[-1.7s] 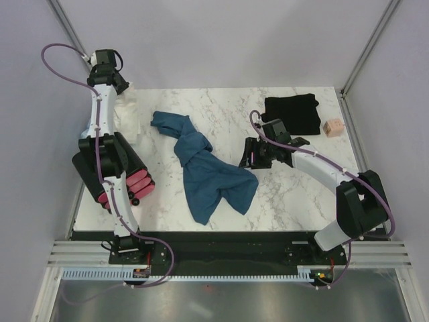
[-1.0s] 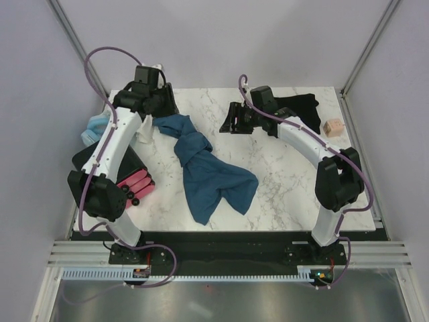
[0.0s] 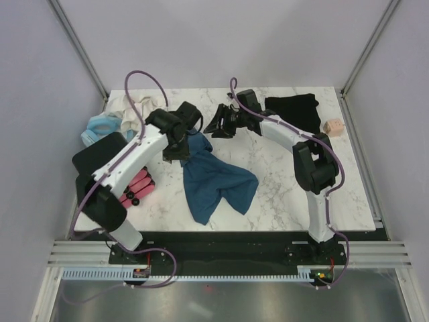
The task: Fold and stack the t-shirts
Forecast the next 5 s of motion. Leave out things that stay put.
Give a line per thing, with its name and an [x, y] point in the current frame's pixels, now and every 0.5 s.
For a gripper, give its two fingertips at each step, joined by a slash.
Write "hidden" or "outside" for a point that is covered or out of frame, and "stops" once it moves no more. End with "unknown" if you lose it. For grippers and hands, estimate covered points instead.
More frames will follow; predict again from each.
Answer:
dark blue t-shirt: [206, 168] [206, 168] [206, 168] [207, 166] [208, 162] [211, 127] [240, 175] [242, 178] stops
robot's left gripper: [172, 161]/[181, 161] [167, 172]/[176, 170] [173, 175]/[181, 173] [173, 180]/[182, 178] [173, 186]/[181, 184] [172, 185]/[180, 182] [170, 179]/[178, 176] [176, 168]/[184, 165] [181, 168]/[189, 166] [184, 169]/[191, 167] [183, 174]/[191, 172]
robot's right gripper: [205, 132]/[212, 136] [191, 143]/[200, 144] [209, 151]/[220, 151] [200, 151]/[209, 151] [201, 134]/[201, 134] [214, 88]/[214, 88] [242, 172]/[251, 173] [259, 153]/[275, 153] [253, 149]/[267, 147] [243, 154]/[256, 153] [252, 157]/[267, 155]

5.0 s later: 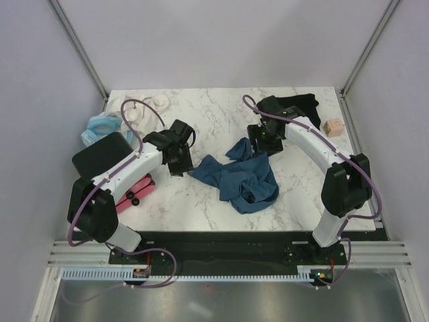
dark blue t-shirt: [242, 178] [242, 178] [242, 178] [242, 177] [246, 160] [252, 141] [237, 164] [223, 197] stops
robot's left gripper: [183, 174]/[191, 172] [187, 174]/[194, 172] [185, 177]/[192, 176] [185, 177]/[192, 176] [185, 177]/[192, 175] [189, 166]/[197, 165] [176, 155]/[187, 152] [169, 151]/[178, 147] [174, 150]/[182, 146] [177, 150]/[186, 147] [175, 153]/[184, 150]
robot's right gripper: [252, 157]/[267, 155] [252, 164]/[267, 164] [255, 166]/[271, 164] [252, 166]/[255, 165] [257, 146]/[257, 146] [262, 109]/[262, 109] [237, 111]/[237, 111] [239, 194]/[239, 194] [237, 213]/[246, 210] [263, 203]/[277, 201] [253, 188]/[265, 186]

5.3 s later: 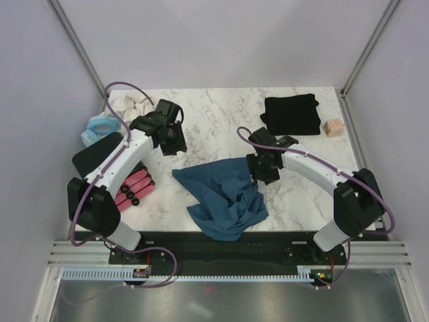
robot's left gripper: [177, 153]/[185, 150] [176, 151]/[185, 149] [178, 153]/[186, 151] [176, 142]/[184, 140] [162, 136]/[172, 133] [167, 140]/[176, 137] [168, 144]/[177, 141] [168, 145]/[177, 142] [168, 146]/[177, 144] stops
robot's right gripper: [252, 185]/[264, 184] [245, 187]/[246, 187] [240, 155]/[240, 155] [208, 176]/[208, 176] [203, 185]/[209, 183] [238, 186]/[243, 185] [240, 209]/[244, 207] [245, 194]/[254, 190] [238, 191]/[247, 189] [232, 195]/[241, 192] [237, 193]/[237, 193]

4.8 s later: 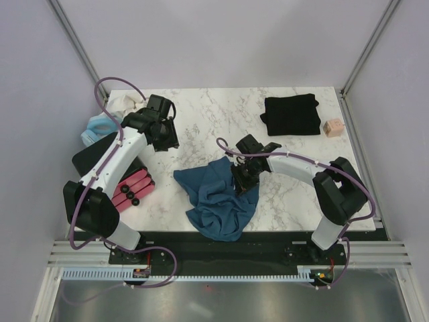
dark blue t-shirt: [219, 197] [221, 192] [233, 162] [233, 163] [235, 166] stops
robot's left gripper: [168, 149]/[177, 146] [169, 149]/[177, 146] [171, 149]/[180, 146] [174, 148]/[183, 145] [175, 143]/[184, 141] [169, 149]/[178, 146] [161, 161]/[170, 158] [159, 167]/[168, 164] [159, 170]/[168, 167] [159, 170]/[168, 167] [161, 167]/[171, 163]
robot's right gripper: [236, 195]/[237, 195] [241, 171]/[241, 171] [252, 120]/[252, 120] [267, 160]/[267, 160] [276, 175]/[285, 174] [236, 146]/[244, 144] [203, 123]/[210, 121] [199, 137]/[206, 135] [200, 142]/[207, 140] [202, 146]/[202, 146] [215, 136]/[215, 136]

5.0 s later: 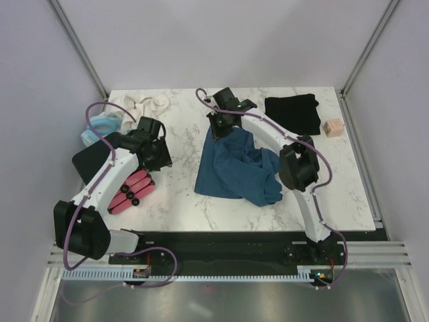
dark blue t-shirt: [235, 165] [239, 164] [239, 167] [239, 167] [239, 167] [240, 167] [241, 167] [237, 165] [235, 147] [237, 141] [235, 155]
robot's left gripper: [160, 168]/[170, 165] [193, 124]/[202, 121] [211, 124]/[219, 121] [218, 129]/[226, 128] [211, 118]/[220, 116] [216, 124]/[222, 123] [217, 124]/[218, 124] [203, 126]/[203, 126] [169, 94]/[169, 94] [124, 100]/[124, 100] [148, 106]/[148, 106]
robot's right gripper: [213, 139]/[213, 139] [264, 111]/[264, 111] [282, 142]/[282, 142] [282, 142]/[282, 142] [284, 143]/[284, 143] [289, 141]/[289, 141] [290, 140]/[290, 140] [301, 145]/[301, 145] [326, 107]/[326, 107] [345, 95]/[345, 95] [326, 102]/[326, 102]

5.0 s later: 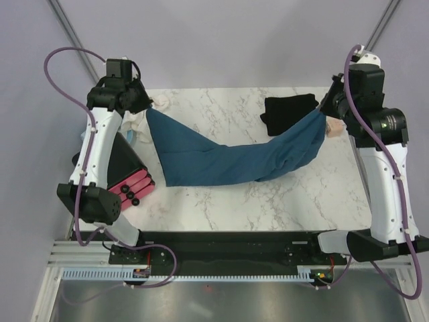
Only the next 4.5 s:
dark blue t-shirt: [235, 157] [238, 121] [245, 163] [247, 172] [255, 181] [260, 185] stops
robot's left gripper: [150, 104]/[150, 104] [147, 70]/[147, 70] [162, 138]/[162, 138] [167, 143]/[173, 140] [171, 141]/[176, 139] [172, 137]/[177, 135] [168, 143]/[174, 141] stops
robot's right gripper: [324, 101]/[324, 101] [333, 67]/[333, 67] [322, 130]/[322, 130] [314, 161]/[314, 161] [301, 182]/[306, 184] [296, 156]/[307, 159] [273, 141]/[282, 143] [232, 130]/[239, 130] [221, 127]/[228, 126] [224, 128]/[232, 126]

